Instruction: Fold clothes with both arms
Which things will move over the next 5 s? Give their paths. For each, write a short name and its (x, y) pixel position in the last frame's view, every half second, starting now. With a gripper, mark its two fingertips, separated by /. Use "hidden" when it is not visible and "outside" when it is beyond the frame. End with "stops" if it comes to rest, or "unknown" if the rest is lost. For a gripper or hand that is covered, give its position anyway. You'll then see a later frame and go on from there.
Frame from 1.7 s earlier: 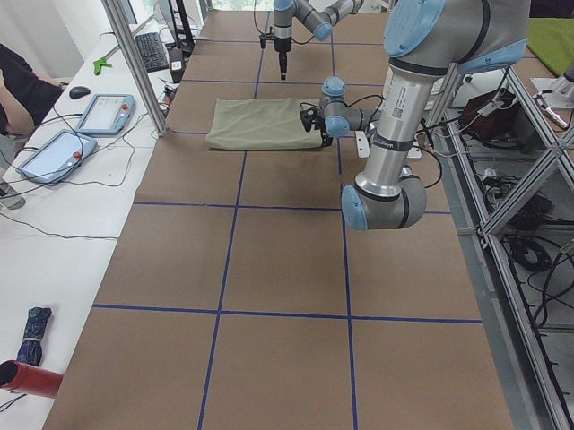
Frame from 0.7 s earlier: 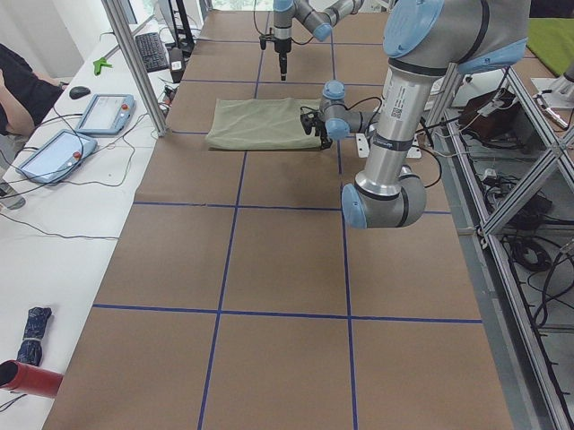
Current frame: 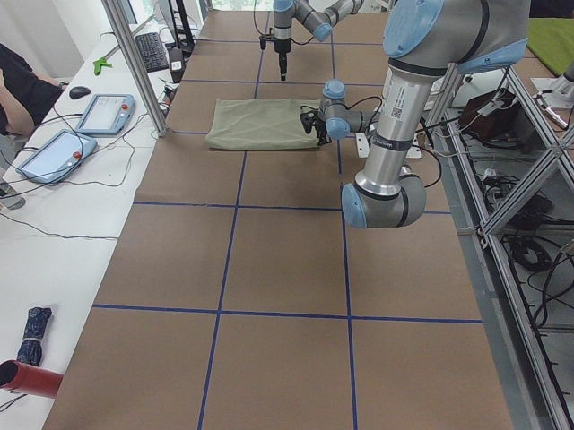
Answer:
robot's left gripper: (321, 146)/(318, 140) (321, 141)/(320, 139) (322, 138)/(322, 137) (322, 138)/(322, 136) (322, 138)/(322, 136) (322, 138)/(322, 136) (323, 137)/(322, 136) (323, 137)/(323, 135) (323, 136)/(323, 135) (323, 136)/(323, 134) (329, 128)/(328, 126)
robot's right gripper: (284, 81)/(283, 72) (286, 82)/(285, 74) (298, 96)/(301, 86) (312, 106)/(317, 96) (315, 111)/(324, 102) (316, 114)/(325, 105) (317, 114)/(326, 105) (318, 114)/(325, 107) (319, 114)/(324, 109) (318, 112)/(318, 111) (320, 109)/(321, 108)

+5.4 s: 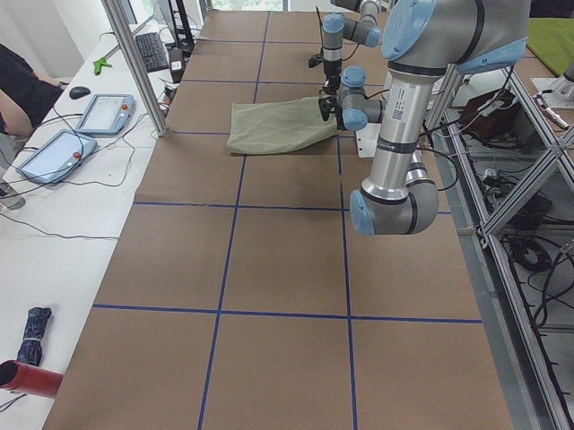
olive green garment: (282, 126) (283, 126) (275, 127) (270, 127) (267, 127) stops
robot's left gripper: (339, 128)/(338, 126) (342, 129)/(341, 127) (316, 123)/(315, 121) (280, 130)/(279, 128) (262, 130)/(261, 129) (245, 140)/(240, 128) (228, 153)/(224, 135) (214, 174)/(217, 154) (211, 181)/(215, 161) stops
robot's right gripper: (331, 103)/(332, 102) (330, 98)/(331, 97) (310, 96)/(310, 95) (287, 97)/(288, 97) (265, 99)/(266, 98) (249, 101)/(256, 99) (247, 96)/(259, 90) (269, 115)/(276, 107) (277, 130)/(278, 117) (265, 130)/(266, 117) (249, 126)/(251, 113)

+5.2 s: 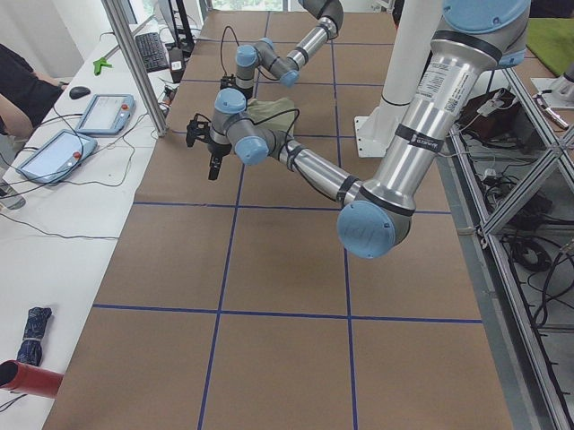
robot's left gripper: (212, 179)/(216, 159) (212, 179)/(216, 159) (209, 187)/(215, 166) (203, 238)/(218, 217) (217, 284)/(231, 259) (228, 291)/(239, 265) (249, 299)/(258, 270) (249, 327)/(261, 295) stops
robot's right gripper: (243, 121)/(245, 109) (232, 114)/(235, 102) (226, 90)/(228, 79) (242, 49)/(241, 41) (263, 27)/(260, 19) (268, 16)/(266, 7) (274, 7)/(275, 0) (282, 4)/outside (291, 5)/outside (287, 7)/(290, 1) (287, 8)/(290, 2)

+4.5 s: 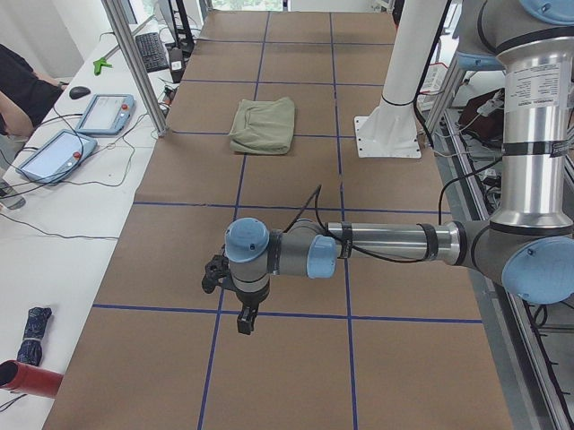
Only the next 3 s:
robot's right gripper: (287, 7)/(290, 1) (287, 8)/(290, 2) (287, 9)/(290, 4) (288, 13)/(290, 7) (291, 15)/(292, 9) stops

